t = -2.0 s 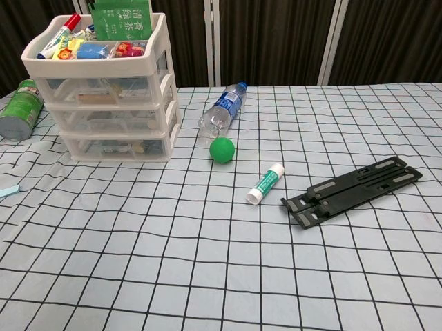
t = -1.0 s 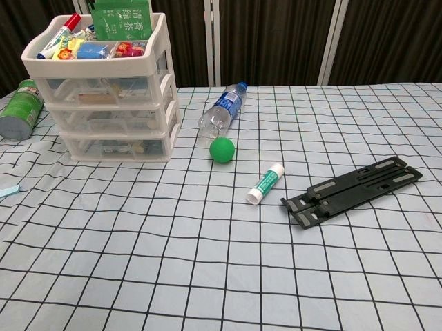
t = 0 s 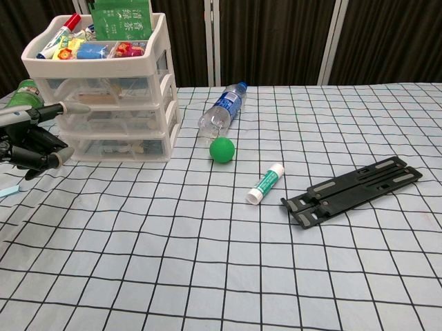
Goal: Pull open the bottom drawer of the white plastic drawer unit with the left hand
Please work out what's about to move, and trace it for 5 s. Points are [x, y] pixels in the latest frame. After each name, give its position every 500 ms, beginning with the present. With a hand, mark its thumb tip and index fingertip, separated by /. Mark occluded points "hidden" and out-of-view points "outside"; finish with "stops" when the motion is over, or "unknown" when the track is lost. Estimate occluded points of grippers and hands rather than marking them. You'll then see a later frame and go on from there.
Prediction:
left robot hand: [72, 150]/[89, 109] [80, 152]/[102, 126] [95, 158]/[113, 135] [103, 152]/[120, 129] [113, 152]/[129, 128] [116, 156]/[132, 131] [113, 172]/[135, 144] [105, 158]/[124, 136] [109, 152]/[127, 131] [113, 150]/[132, 130] [119, 151]/[137, 131]

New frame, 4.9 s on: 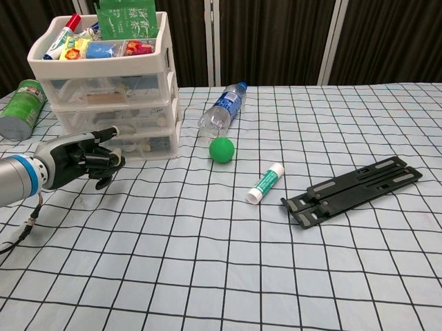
clear plastic drawer: [115, 118] [119, 125] [118, 132] [118, 132] [118, 132] [118, 132] [118, 132] [118, 132] [119, 138] [119, 146] [122, 153]
dark red bead: hidden [119, 112] [116, 117] [115, 118] [114, 118] [112, 119] [113, 119] [113, 119] [106, 131] [101, 146] [102, 158]
small white die: hidden [160, 110] [160, 116] [160, 116] [160, 116] [160, 116] [160, 116] [160, 116] [160, 122] [161, 129] [164, 136]
left robot hand: [118, 150]/[135, 130] [121, 152]/[142, 133] [110, 168]/[140, 152] [76, 164]/[109, 135] [47, 153]/[81, 117] [37, 141]/[74, 116] [50, 143]/[83, 122] [52, 146]/[84, 126] [52, 151]/[87, 137] [53, 156]/[90, 150] [52, 155]/[92, 156]

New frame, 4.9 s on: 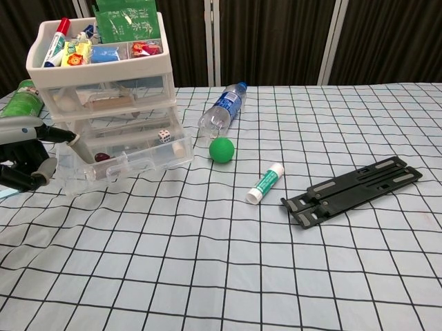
left robot hand: [55, 159]/[93, 162] [44, 137]/[87, 133] [36, 127]/[82, 98] [37, 129]/[83, 70] [49, 126]/[90, 77] [66, 131]/[94, 97] [76, 147]/[99, 118] [84, 159]/[104, 133] [88, 166]/[107, 142] [91, 167]/[108, 145] [89, 167]/[106, 147]

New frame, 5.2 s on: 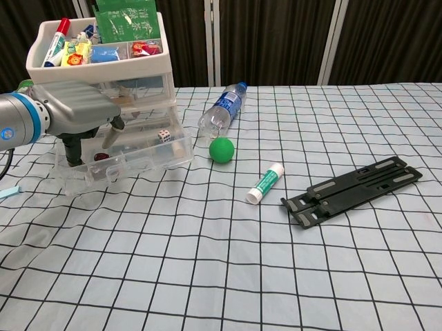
dark red bead: [102, 158] [101, 153] [101, 153] [101, 153] [103, 152] [104, 146] [90, 122] [66, 97] hidden hidden [23, 158]
left robot hand: [88, 168]/[104, 148] [94, 160]/[107, 149] [94, 160]/[107, 149] [94, 161]/[108, 150] [97, 158]/[108, 150] [99, 150]/[109, 144] [85, 126]/[95, 121] [61, 101]/[70, 95] outside outside [13, 157]/[21, 151]

